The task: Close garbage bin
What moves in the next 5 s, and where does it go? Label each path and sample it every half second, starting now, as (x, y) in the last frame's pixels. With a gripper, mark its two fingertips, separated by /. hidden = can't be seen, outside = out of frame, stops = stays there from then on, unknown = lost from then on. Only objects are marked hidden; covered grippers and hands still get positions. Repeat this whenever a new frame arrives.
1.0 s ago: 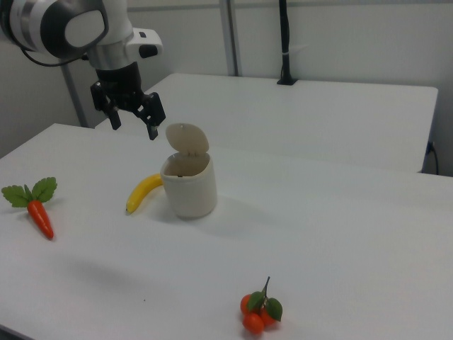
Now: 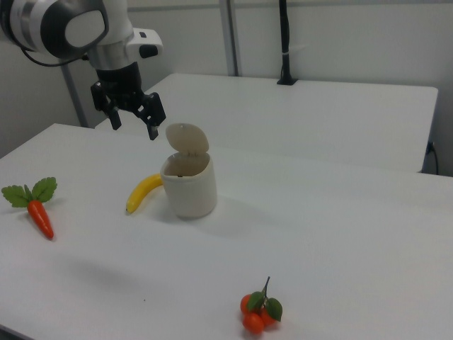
gripper: (154, 137)/(120, 128) (154, 138)/(121, 129) (151, 140)/(131, 136) (145, 139)/(140, 138) (150, 133)/(150, 133) (166, 119)/(165, 119) (183, 106)/(183, 106) (189, 103)/(189, 103) (194, 104)/(194, 104) (194, 115)/(194, 115) (192, 129)/(192, 129)

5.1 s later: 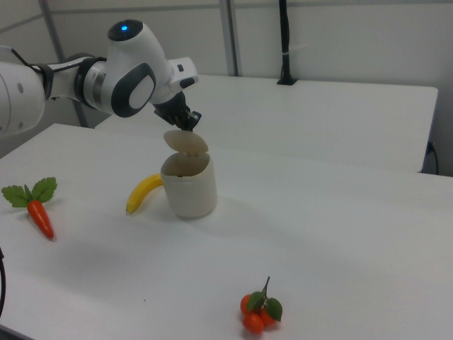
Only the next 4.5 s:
white garbage bin lid: (186, 142) (186, 150) (186, 157) (185, 164) stops
gripper: (190, 133)/(190, 133) (183, 150)/(183, 150) (184, 167)/(184, 167) (184, 171)/(184, 171) (184, 172)/(184, 172) (183, 162)/(182, 162) (171, 141)/(151, 135) (146, 136)/(118, 122) (136, 135)/(105, 128) (132, 134)/(100, 129)

